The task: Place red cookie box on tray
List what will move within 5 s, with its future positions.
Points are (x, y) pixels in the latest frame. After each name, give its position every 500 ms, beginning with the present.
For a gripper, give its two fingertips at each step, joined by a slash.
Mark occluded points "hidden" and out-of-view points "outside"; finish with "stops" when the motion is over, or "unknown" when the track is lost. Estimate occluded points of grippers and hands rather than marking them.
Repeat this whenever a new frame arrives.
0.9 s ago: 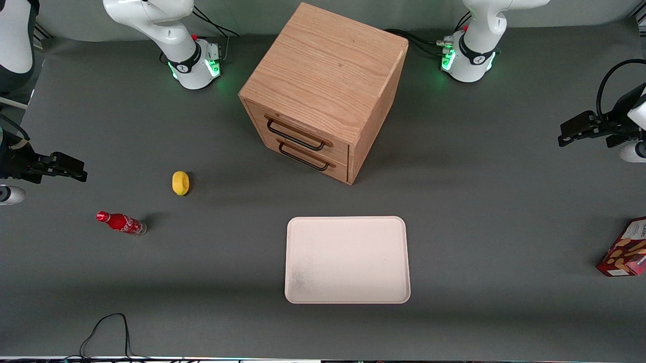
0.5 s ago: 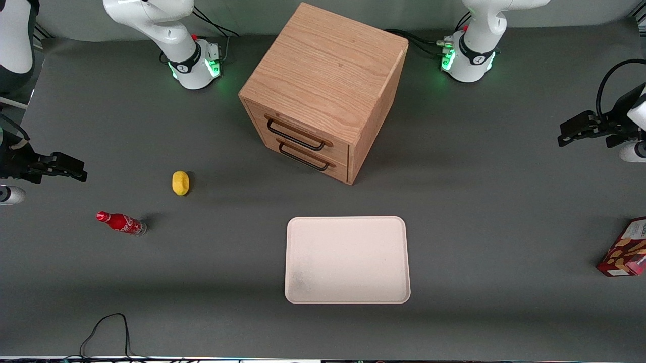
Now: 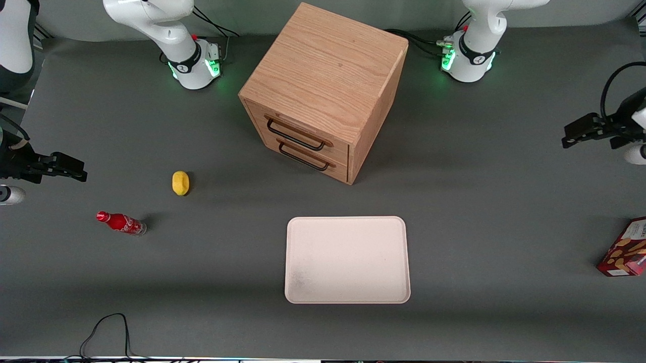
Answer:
gripper: (566, 145)/(611, 146) outside outside outside outside (631, 238)/outside (628, 239)/outside (638, 246)/(639, 246) outside outside outside

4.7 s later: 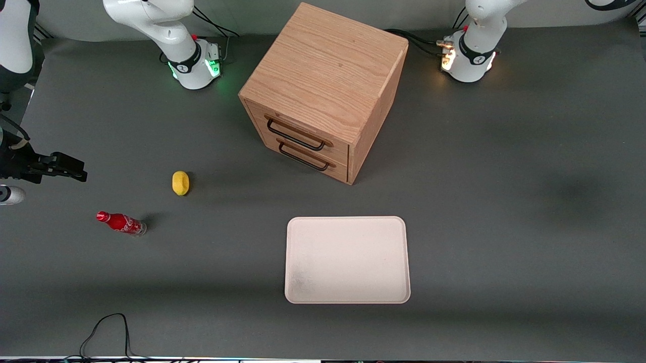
red cookie box: hidden hidden (601, 185) (470, 196) (406, 214) (398, 238) (396, 247) stops
gripper: outside outside (597, 188)/(598, 188) (448, 196)/(450, 196) (404, 214)/(406, 214) (395, 241)/(396, 241) (395, 248)/(396, 248) (394, 252)/(395, 252) (385, 250)/(409, 248) (412, 200)/(450, 195) (470, 154)/(513, 147)

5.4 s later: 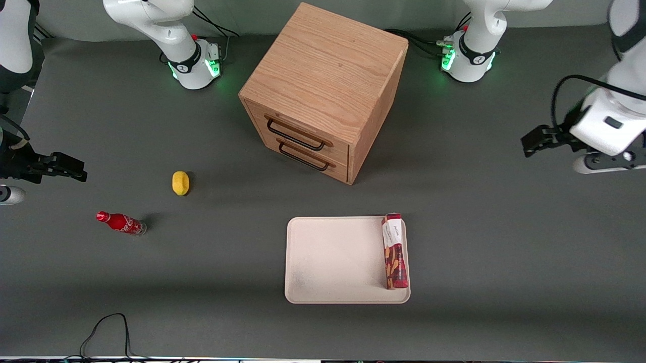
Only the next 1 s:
gripper: (526, 153)/(570, 148) (559, 161)/(602, 158) (563, 164)/(607, 161)

